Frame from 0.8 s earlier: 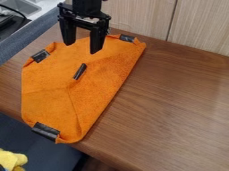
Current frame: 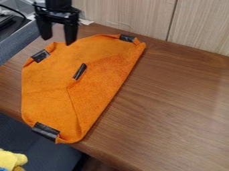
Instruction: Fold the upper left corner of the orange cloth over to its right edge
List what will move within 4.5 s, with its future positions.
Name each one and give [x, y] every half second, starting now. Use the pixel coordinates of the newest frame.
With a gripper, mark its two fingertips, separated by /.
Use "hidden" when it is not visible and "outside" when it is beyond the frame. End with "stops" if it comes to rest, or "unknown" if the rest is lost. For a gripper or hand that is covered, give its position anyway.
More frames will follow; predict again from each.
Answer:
orange cloth: [74, 80] [74, 80] [74, 80] [74, 80] [74, 80] [74, 79] [76, 79] [85, 84] [91, 88] [93, 90]
black robot gripper: [47, 39]/[70, 45] [28, 41]/[49, 44] [21, 48]/[41, 51] [28, 56]/[43, 57] [40, 61]/[47, 60] [41, 60]/[45, 58] [46, 52]/[50, 50] [78, 49]/[82, 47] [102, 65]/[106, 63] [113, 80]/[118, 77]

